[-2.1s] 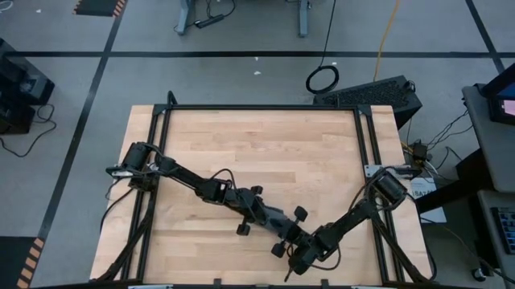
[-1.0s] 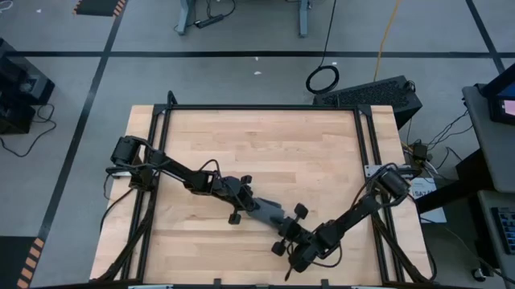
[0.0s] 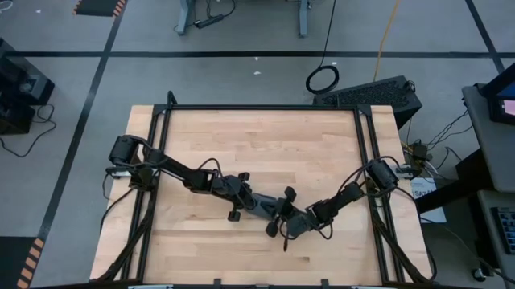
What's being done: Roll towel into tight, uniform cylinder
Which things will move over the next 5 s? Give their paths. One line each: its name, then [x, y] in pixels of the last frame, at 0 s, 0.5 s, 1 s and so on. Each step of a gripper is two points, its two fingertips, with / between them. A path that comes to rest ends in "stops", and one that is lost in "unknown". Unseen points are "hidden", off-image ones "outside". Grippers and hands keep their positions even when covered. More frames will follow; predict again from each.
robot's left gripper: [256, 204]/[256, 204] [254, 201]/[254, 202] [255, 198]/[254, 198] [245, 182]/[245, 182] [233, 176]/[233, 176] [227, 178]/[227, 179] [221, 179]/[221, 179] [215, 177]/[215, 177] [205, 171]/[205, 171] [201, 169]/[201, 169] [202, 167]/[202, 167]
robot's right gripper: [261, 202]/[261, 202] [261, 203]/[261, 203] [263, 197]/[263, 197] [296, 187]/[296, 187] [316, 182]/[316, 182] [315, 180]/[315, 180] [314, 175]/[314, 175] [314, 175]/[314, 175] [321, 169]/[321, 169] stops

